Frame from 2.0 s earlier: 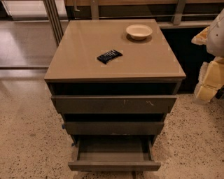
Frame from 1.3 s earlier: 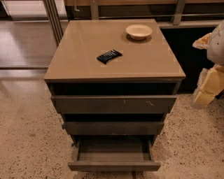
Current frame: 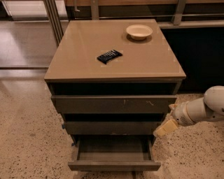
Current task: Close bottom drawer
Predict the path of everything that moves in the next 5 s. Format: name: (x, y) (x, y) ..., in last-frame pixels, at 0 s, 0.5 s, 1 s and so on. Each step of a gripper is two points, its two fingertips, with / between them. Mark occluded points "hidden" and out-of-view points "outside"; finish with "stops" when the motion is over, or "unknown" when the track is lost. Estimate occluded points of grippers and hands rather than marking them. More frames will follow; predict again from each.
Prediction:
robot gripper: (155, 134)/(170, 106) (155, 131)/(165, 113) (157, 127)/(161, 119) (157, 129)/(157, 126) (151, 144)/(151, 142) (137, 162)/(137, 159) (131, 171)/(131, 168) (131, 173)/(132, 170) (134, 174)/(134, 172) (134, 173)/(134, 170) (135, 167)/(135, 164)

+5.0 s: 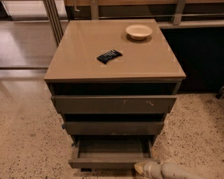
grey drawer: (114, 153) (114, 150) (114, 148) (114, 146) (114, 145) (114, 144) stops
robot gripper: (135, 167)/(135, 164) (133, 163)/(133, 160) (131, 159)/(132, 156) (131, 155)/(131, 152) (129, 151)/(130, 149) (127, 148)/(128, 145) (125, 147)/(126, 144) (126, 150)/(127, 147) (130, 161)/(130, 158) (131, 169)/(133, 165) (130, 170)/(135, 163)

